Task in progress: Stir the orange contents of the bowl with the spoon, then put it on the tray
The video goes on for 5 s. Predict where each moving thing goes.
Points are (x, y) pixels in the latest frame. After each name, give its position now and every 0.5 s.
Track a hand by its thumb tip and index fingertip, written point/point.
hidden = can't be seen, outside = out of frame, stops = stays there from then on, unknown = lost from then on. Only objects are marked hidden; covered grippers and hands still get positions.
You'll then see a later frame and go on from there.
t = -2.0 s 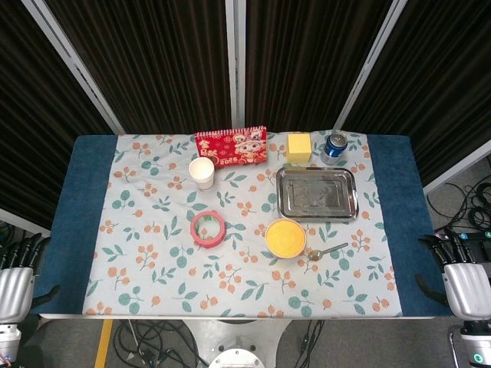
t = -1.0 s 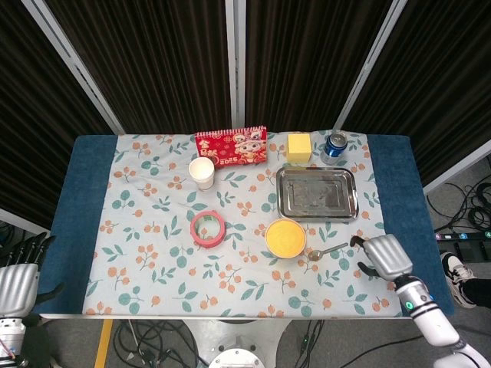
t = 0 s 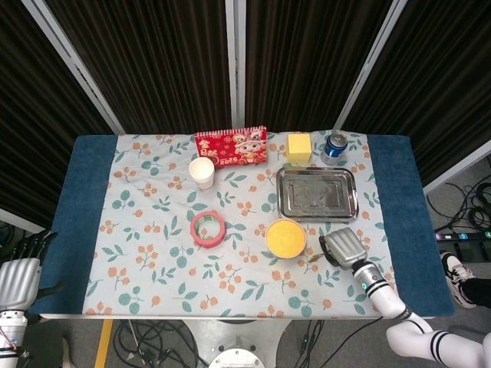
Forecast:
metal spoon: (326, 252) (316, 239) (296, 236) (285, 234) (285, 234) (285, 234) (286, 234) (287, 233) (290, 230) (287, 228) (283, 230)
right robot hand: (326, 255)/(323, 250) (318, 240)/(315, 237) (296, 238)/(293, 234) (295, 236)/(285, 224) (299, 233)/(290, 221) (294, 234)/(287, 227) (293, 233)/(288, 229) (292, 232)/(289, 229) (293, 230)/(291, 225) (290, 228)/(288, 222) (286, 230)/(284, 224)

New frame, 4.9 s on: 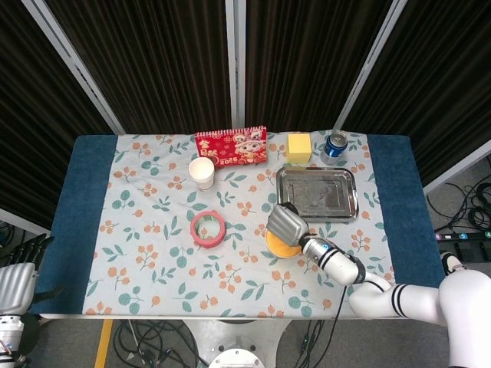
right robot hand: (286, 228)/(284, 223) (286, 235)/(284, 229) (285, 232)/(283, 227) (284, 237)/(282, 232) (293, 235)/(290, 231) (295, 228)/(291, 225) (290, 230)/(287, 225) (285, 234)/(282, 228) (284, 234)/(282, 228) (284, 234)/(282, 228) (286, 229)/(284, 224)

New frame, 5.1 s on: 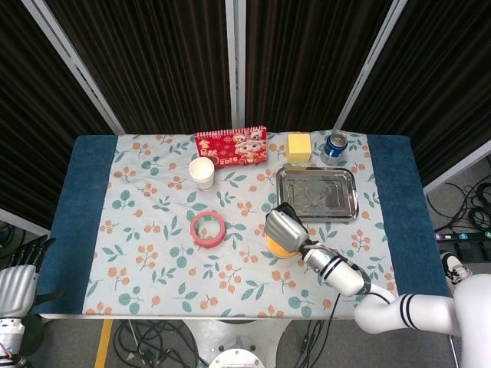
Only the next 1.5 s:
metal spoon: (284, 228) (304, 213) (321, 196) (319, 192)
right robot hand: (287, 228)/(285, 222) (307, 214)/(302, 209) (325, 198)/(321, 192) (321, 207)/(316, 189)

